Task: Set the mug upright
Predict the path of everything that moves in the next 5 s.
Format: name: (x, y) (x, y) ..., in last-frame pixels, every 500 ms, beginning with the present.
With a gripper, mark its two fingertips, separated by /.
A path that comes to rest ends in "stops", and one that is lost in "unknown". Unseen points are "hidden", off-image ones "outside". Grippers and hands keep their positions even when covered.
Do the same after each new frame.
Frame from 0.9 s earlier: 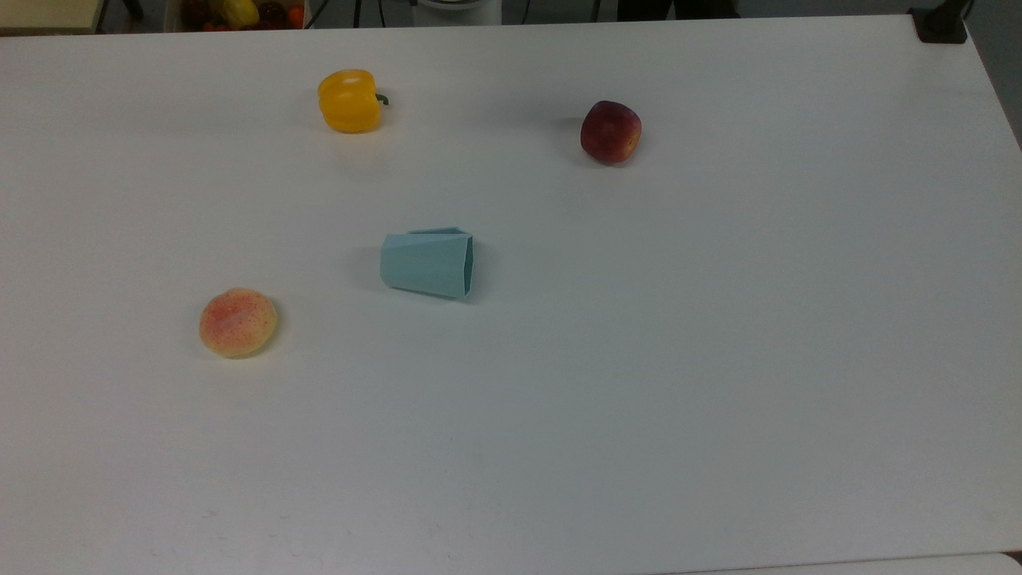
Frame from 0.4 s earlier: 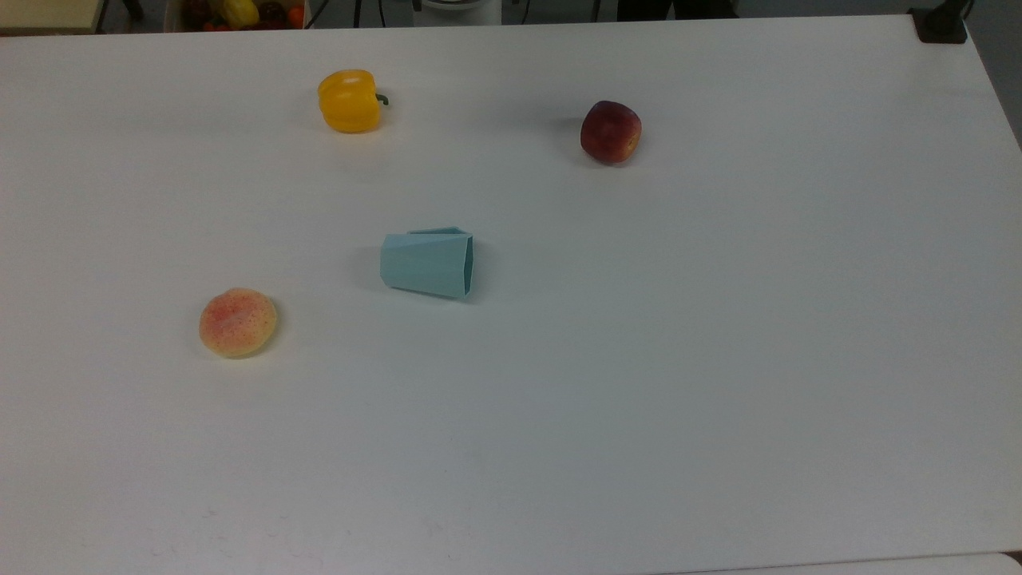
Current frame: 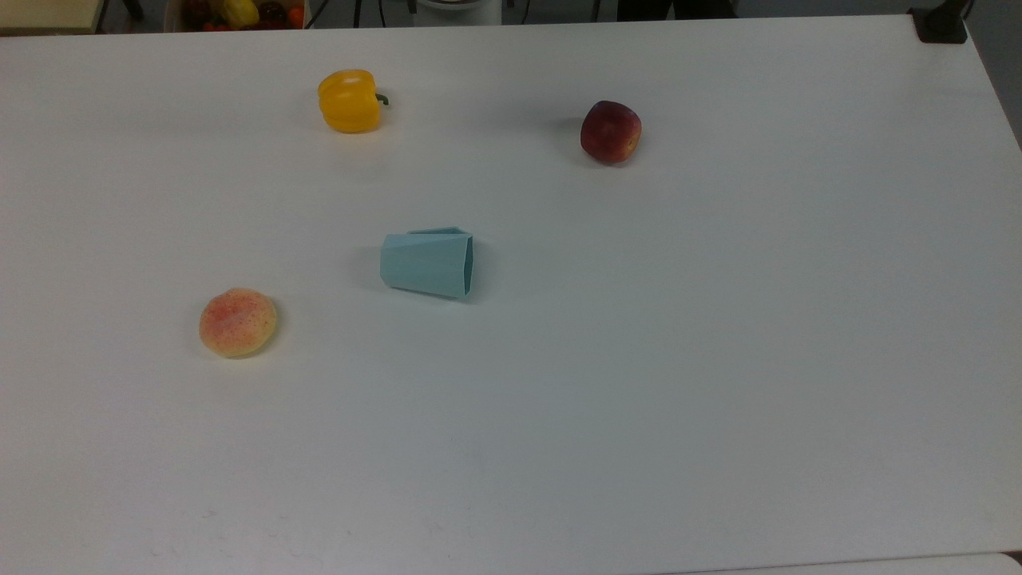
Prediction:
light blue hexagonal mug: (428, 262) (428, 262) (428, 262) (428, 262) (428, 262) (425, 262) (419, 261) (417, 254) (431, 235) (458, 195) (443, 200)
gripper: (419, 9)/(506, 5) (428, 30)/(514, 31) (454, 94)/(531, 123) (467, 185)/(536, 217) (457, 230)/(519, 261) (420, 243)/(479, 274) (383, 238)/(436, 269) (385, 242)/(409, 257) (401, 230)/(407, 233) (422, 198)/(429, 200) (412, 213)/(419, 212)

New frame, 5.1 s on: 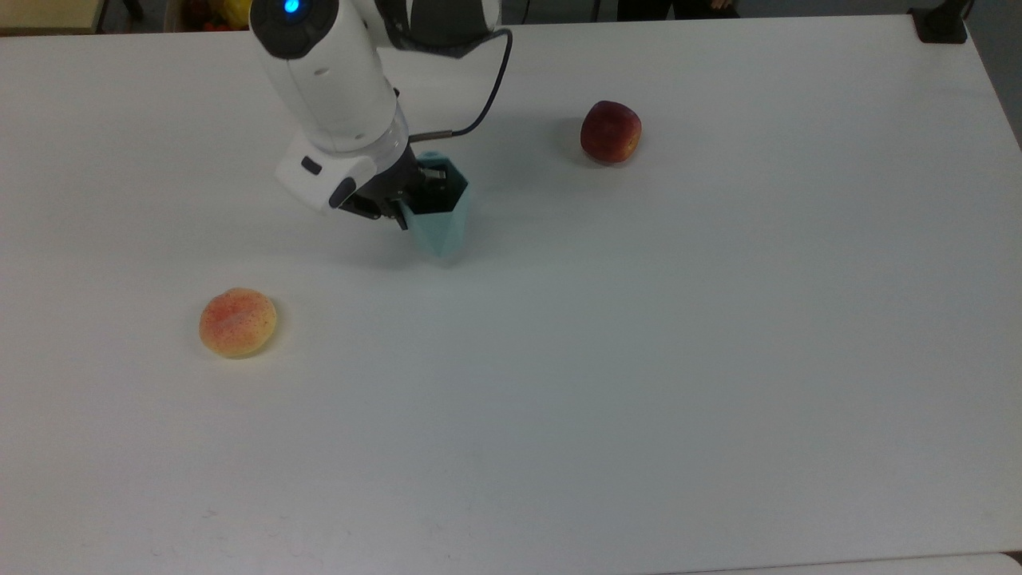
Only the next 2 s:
light blue hexagonal mug: (436, 204) (431, 234) (431, 246) stops
gripper: (408, 224)/(415, 223) (401, 253)/(420, 250) (376, 249)/(449, 237) (365, 101)/(451, 99) outside

